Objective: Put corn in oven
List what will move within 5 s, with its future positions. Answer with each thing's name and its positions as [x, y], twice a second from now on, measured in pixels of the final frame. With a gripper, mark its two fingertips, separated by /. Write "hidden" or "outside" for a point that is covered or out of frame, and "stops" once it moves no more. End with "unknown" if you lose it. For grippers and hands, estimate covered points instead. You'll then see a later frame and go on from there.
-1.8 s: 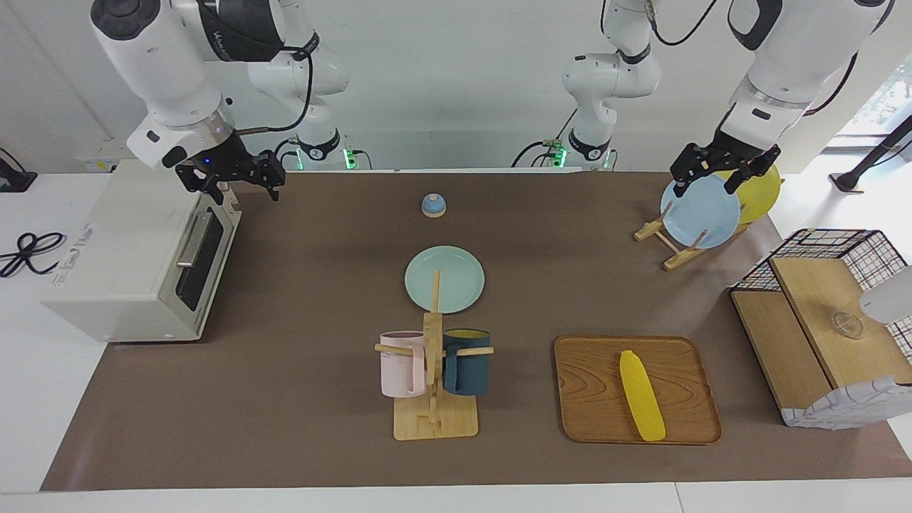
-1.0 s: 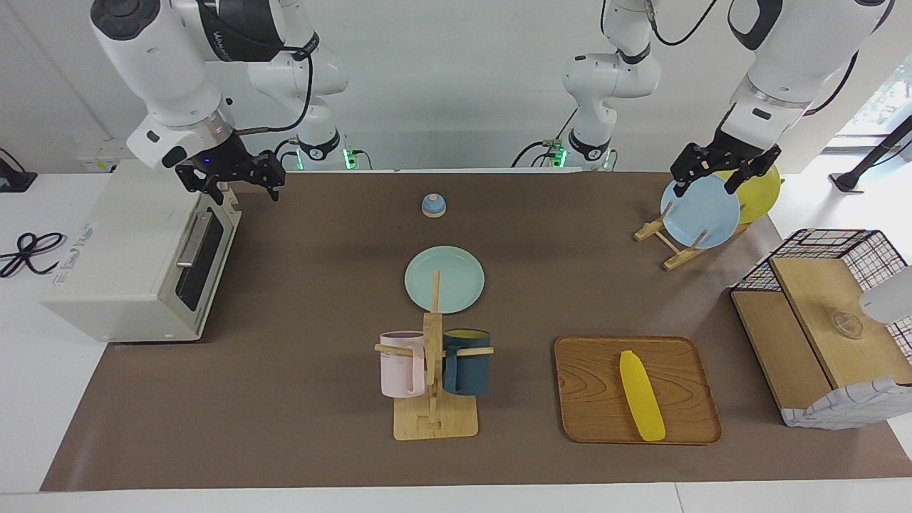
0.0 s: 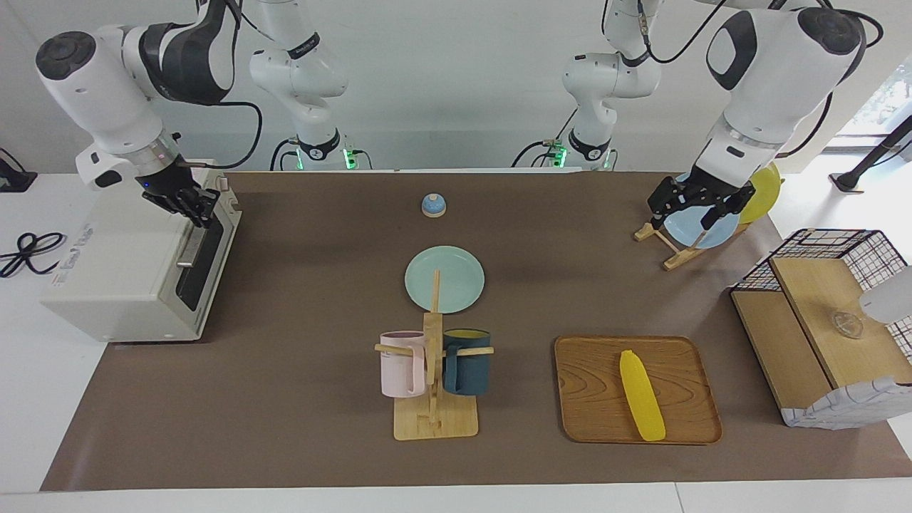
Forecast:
yellow corn cob: [641, 396] [641, 396] [641, 396] [641, 396] [641, 396] [643, 396] [644, 393] [619, 347] [556, 284] [484, 246] [457, 260]
oven door with window: [205, 264] [205, 264] [205, 264] [205, 264] [206, 264] [210, 264] [219, 267] [232, 272] [241, 276] [248, 280] [251, 281]
robot's left gripper: [659, 226]/[705, 225] [636, 278]/[681, 278] [622, 334]/[665, 334] [630, 382]/[674, 382] [627, 397]/[670, 397] [630, 401]/[662, 401] [632, 401]/[657, 401] [620, 362]/[645, 361] [541, 280]/[565, 280] [467, 247]/[489, 247] [437, 256]/[459, 258]
robot's right gripper: [200, 224]/[208, 225] [196, 232]/[197, 232] [196, 236]/[197, 236] [199, 236]/[199, 236] [200, 236]/[201, 236] [217, 240]/[217, 239] [247, 249]/[248, 249] [270, 263]/[270, 263] [286, 280]/[286, 280] [290, 284]/[290, 284] [299, 288]/[300, 288]

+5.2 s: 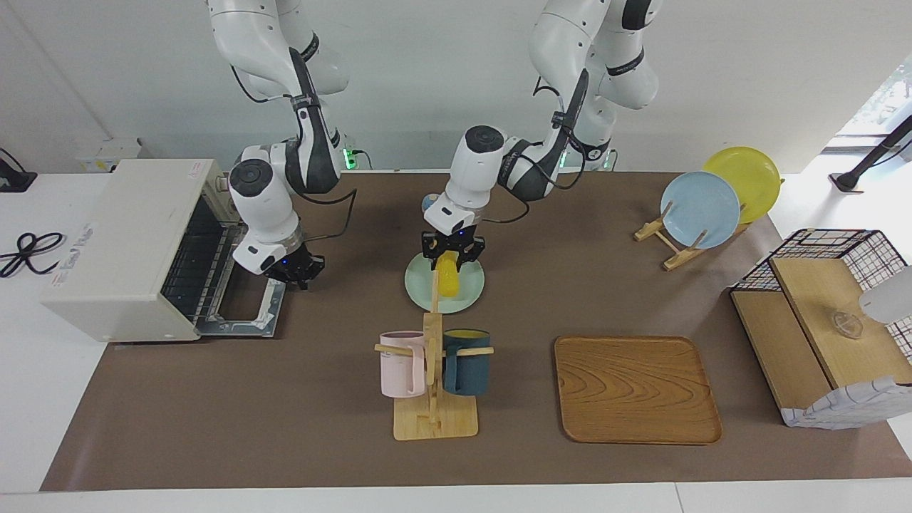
yellow corn cob: [447, 271] [445, 276] [441, 279] [446, 279] [446, 279] [446, 279] [446, 278] [431, 275] [382, 274] [319, 273] [240, 261]
pale green plate: [445, 279] [445, 279] [445, 279] [445, 279] [445, 279] [445, 279] [445, 279] [434, 276] [388, 275] [317, 275] [240, 262]
robot's left gripper: [433, 271]/[454, 273] [430, 277]/[451, 279] [429, 269]/[466, 271] [493, 260]/[532, 259] [622, 238]/[663, 234] [663, 197]/[706, 191] [663, 195]/[707, 188] [666, 195]/[711, 190] [665, 201]/[711, 197] stops
robot's right gripper: [304, 288]/[304, 288] [298, 272]/[321, 270] [289, 247]/[333, 242] [355, 242]/[399, 239] [453, 252]/[493, 251] [476, 282]/[500, 280] [478, 279]/[489, 277] [473, 271]/[474, 271] [435, 263]/[436, 263] [357, 280]/[358, 280] [280, 261]/[281, 261]

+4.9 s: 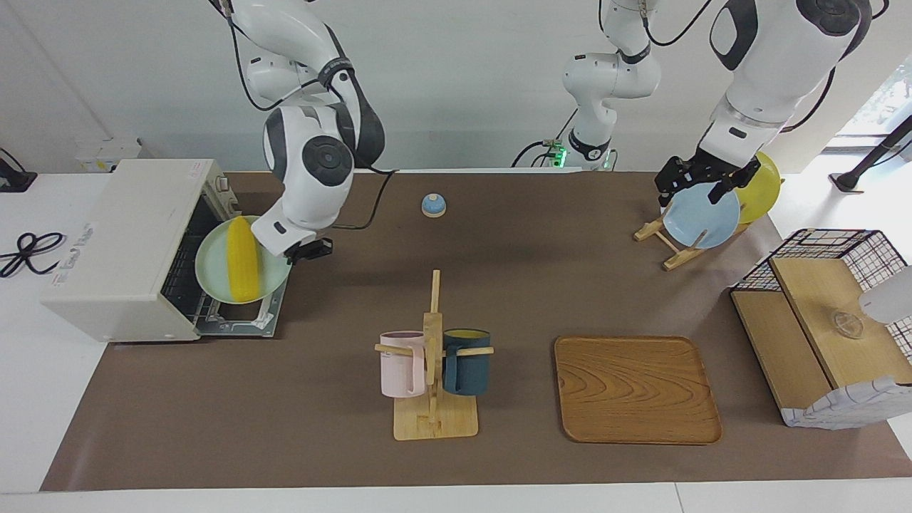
yellow corn cob: [242, 259] [229, 267] [209, 265] [185, 263] [197, 258] [204, 258] [204, 258] [204, 258] [204, 258] [204, 258] [195, 255]
pale green plate: [242, 261] [231, 270] [212, 267] [188, 263] [196, 261] [201, 261] [202, 261] [202, 261] [202, 261] [202, 261] [195, 258]
robot's right gripper: [290, 262]/[291, 262] [275, 271]/[276, 271] [256, 268]/[257, 269] [228, 264]/[229, 264] [234, 262]/[241, 263] [231, 262]/[248, 264] [269, 261]/[276, 262] [310, 278]/[310, 278] [302, 285]/[302, 285] [289, 285]/[289, 285] [282, 276]/[282, 276]

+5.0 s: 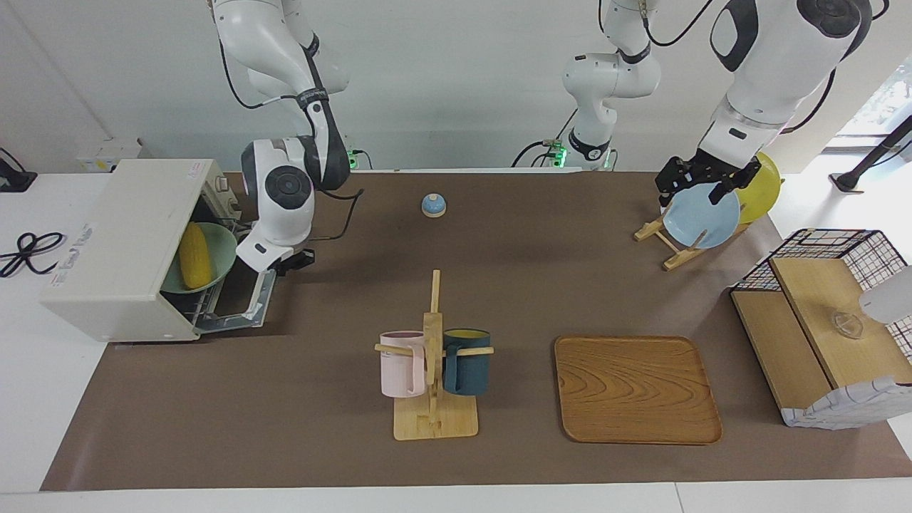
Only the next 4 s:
yellow corn cob: [194, 255] [172, 258] hidden hidden hidden hidden hidden hidden hidden
pale green plate: [194, 258] [170, 259] hidden hidden hidden hidden hidden hidden hidden
oven door with window: [241, 275] [212, 265] stops
robot's right gripper: [280, 274]/[280, 274] [220, 243]/[221, 243] [198, 236]/[199, 236] [198, 215]/[213, 214] [183, 194]/[236, 188] [194, 195]/[247, 189] stops

